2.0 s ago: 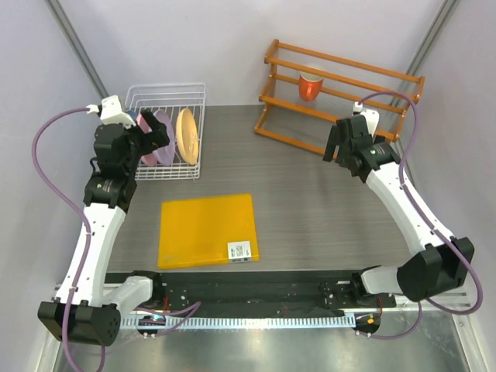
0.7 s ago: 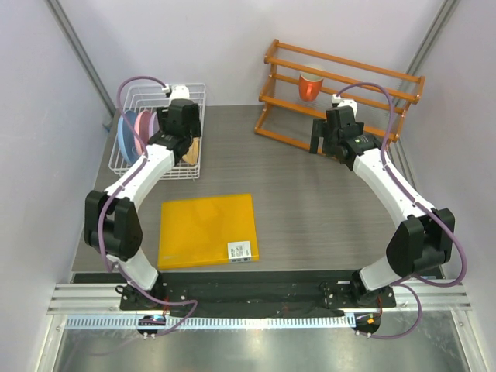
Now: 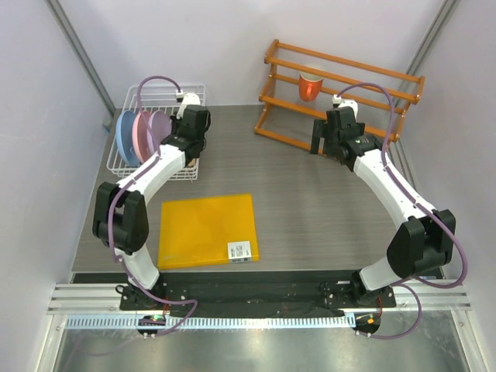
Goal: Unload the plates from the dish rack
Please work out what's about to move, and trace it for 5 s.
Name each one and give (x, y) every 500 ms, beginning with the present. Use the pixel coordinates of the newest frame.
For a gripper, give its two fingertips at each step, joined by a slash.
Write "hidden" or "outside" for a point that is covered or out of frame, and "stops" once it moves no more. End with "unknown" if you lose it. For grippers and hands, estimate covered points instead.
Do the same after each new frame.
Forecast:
yellow plate: (186, 136) (187, 121) (217, 123) (246, 149) (255, 158) (272, 171) (286, 185) (290, 189) stops
purple plate: (160, 138) (160, 138) (160, 138) (160, 138) (160, 138) (160, 138) (160, 138) (160, 138) (160, 138) (160, 137) (161, 126)
robot's left gripper: (175, 133)/(175, 133) (176, 116)/(176, 116) (188, 113)/(188, 113) (221, 145)/(222, 145) (230, 151)/(230, 151) (197, 151)/(226, 150) (159, 148)/(187, 144) (147, 146)/(174, 141) (151, 147)/(161, 145) (148, 144)/(148, 144) (147, 134)/(147, 134)
robot's right gripper: (318, 147)/(346, 150) (318, 148)/(347, 151) (300, 144)/(325, 147) (275, 152)/(296, 156) (283, 167)/(283, 167) (301, 179)/(301, 179) (315, 194)/(315, 194) (314, 196)/(324, 199) (321, 192)/(332, 195) (322, 194)/(333, 197) (324, 192)/(338, 196)

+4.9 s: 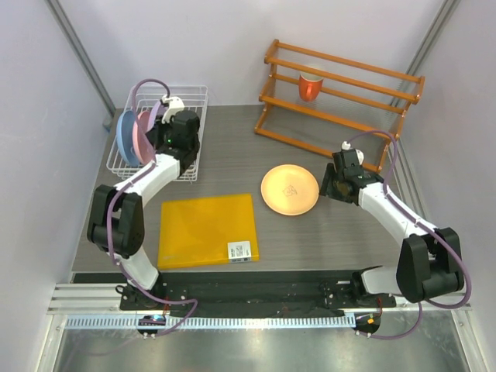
purple plate: (160, 127) (168, 112) (228, 136) (249, 149) (261, 156) (280, 170) (288, 182) (289, 185) stops
robot's left gripper: (147, 135)/(147, 135) (148, 124)/(148, 124) (205, 146)/(206, 146) (225, 159)/(225, 159) (228, 166)/(229, 166) (186, 158)/(214, 154) (144, 150)/(174, 142) (133, 152)/(162, 144) (129, 153)/(157, 144) (126, 144)/(150, 137) (131, 140)/(141, 137)
robot's right gripper: (323, 192)/(338, 196) (323, 180)/(340, 185) (288, 162)/(305, 165) (277, 163)/(293, 165) (278, 162)/(278, 162) (310, 180)/(310, 180) (310, 194)/(312, 194) (312, 193)/(314, 194) (310, 194)/(325, 200) (321, 180)/(342, 186) (326, 184)/(339, 188)

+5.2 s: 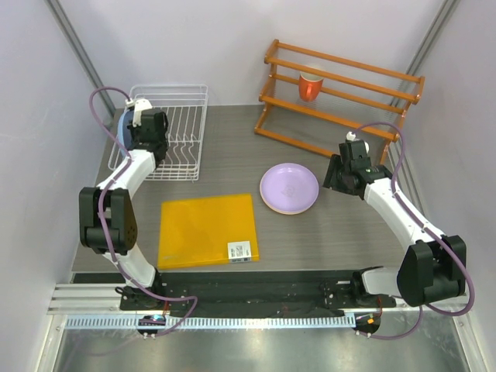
pink plate: (144, 138) (146, 135) (151, 127) (182, 123) (244, 152) (262, 162) (270, 166) (280, 177) (289, 186) stops
robot's left gripper: (135, 141)/(135, 141) (136, 139)/(136, 139) (134, 133)/(134, 133) (166, 127)/(166, 127) (217, 158)/(217, 158) (233, 163)/(233, 163) (211, 160)/(239, 159) (164, 151)/(194, 147) (126, 152)/(153, 145) (113, 147)/(138, 141) (120, 147)/(126, 145)
robot's right gripper: (326, 184)/(339, 188) (327, 184)/(340, 188) (327, 185)/(341, 189) (315, 179)/(331, 184) (287, 158)/(303, 163) (282, 164)/(291, 167) (300, 174)/(300, 174) (315, 192)/(315, 192) (307, 192)/(320, 197) (316, 176)/(335, 182) (316, 182)/(334, 188)

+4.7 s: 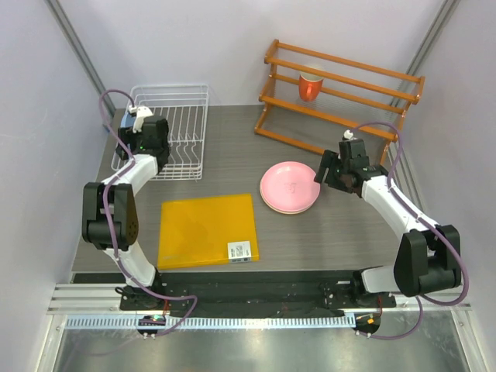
blue plate: (133, 138) (131, 138) (128, 135) (129, 127) (175, 126) (234, 145) (262, 164) (264, 166) (275, 166) (288, 177) (290, 180)
robot's left gripper: (117, 150)/(134, 146) (121, 145)/(121, 145) (117, 142)/(117, 142) (113, 132)/(113, 132) (148, 124)/(148, 123) (215, 157)/(215, 157) (234, 167)/(234, 167) (237, 169)/(237, 169) (223, 167)/(248, 166) (198, 161)/(227, 158) (191, 163)/(219, 161)
robot's right gripper: (316, 179)/(335, 185) (316, 182)/(334, 188) (316, 183)/(335, 189) (318, 183)/(337, 188) (315, 176)/(334, 182) (295, 166)/(312, 170) (284, 174)/(295, 176) (287, 176)/(287, 176) (297, 179)/(297, 179) (316, 189)/(316, 189) (313, 195)/(314, 196)

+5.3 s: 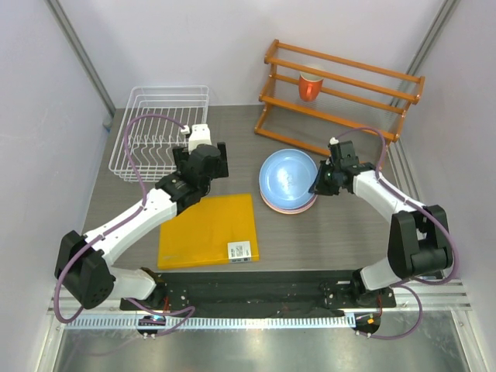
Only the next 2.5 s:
robot's left gripper: (191, 163)/(219, 161) (192, 165)/(220, 163) (193, 165)/(221, 163) (190, 162)/(219, 160) (168, 163)/(199, 159) (163, 170)/(194, 166)
robot's right gripper: (311, 191)/(312, 191) (306, 187)/(316, 190) (312, 181)/(333, 186) (333, 178)/(360, 186) (338, 186)/(365, 193) (341, 188)/(368, 195)

